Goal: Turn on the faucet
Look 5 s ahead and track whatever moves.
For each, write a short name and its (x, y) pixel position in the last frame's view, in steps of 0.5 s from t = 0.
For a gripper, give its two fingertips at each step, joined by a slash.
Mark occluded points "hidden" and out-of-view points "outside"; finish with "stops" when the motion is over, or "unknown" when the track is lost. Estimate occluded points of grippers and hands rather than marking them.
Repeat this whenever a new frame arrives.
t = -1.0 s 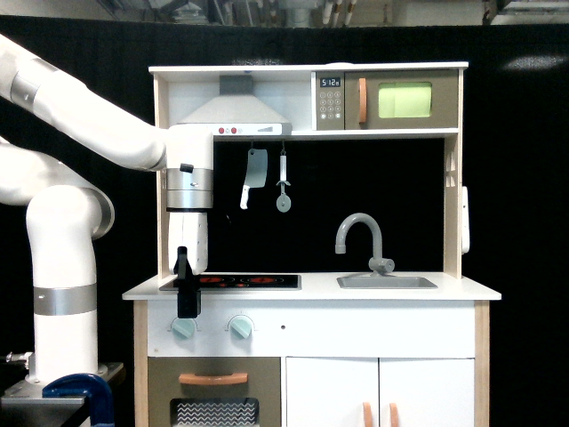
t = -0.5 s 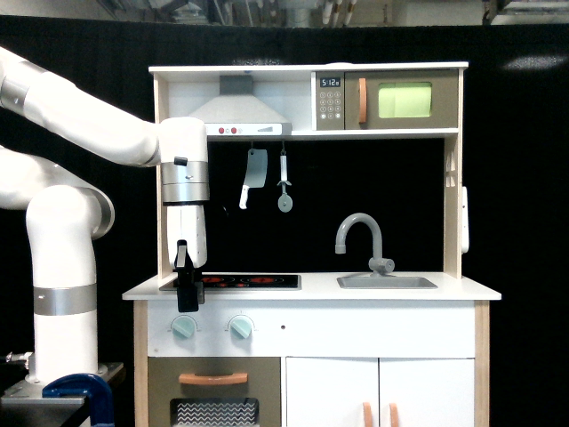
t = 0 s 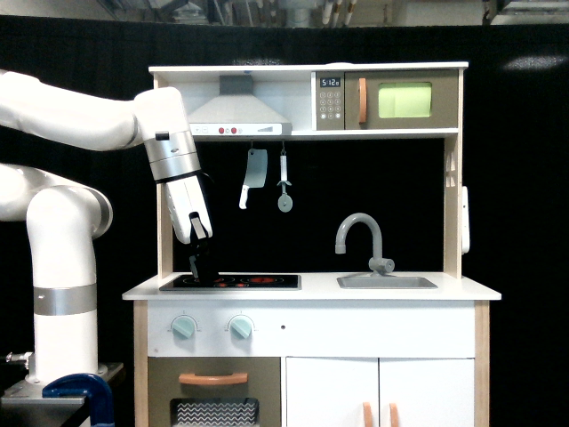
gray curved faucet: (365, 243) (365, 243) (365, 243) (365, 243) (365, 243) (365, 243) (366, 243) (367, 243) (367, 243) (371, 243) (379, 244)
black two-finger gripper: (209, 281)/(200, 278) (269, 251)/(243, 252) (290, 253)/(261, 248) (294, 249)/(266, 246) (298, 246)/(271, 243) (302, 242)/(276, 241) (317, 242)/(291, 241) (331, 242)/(306, 240) (346, 242)/(321, 240) (357, 242)/(333, 240) (379, 243)/(354, 241)

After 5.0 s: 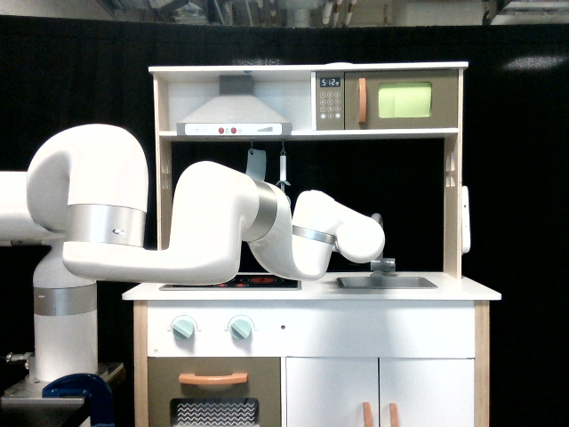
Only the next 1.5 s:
black two-finger gripper: (379, 243)/(354, 241) (397, 244)/(372, 242) (385, 244)/(360, 242) (343, 222)/(317, 220)

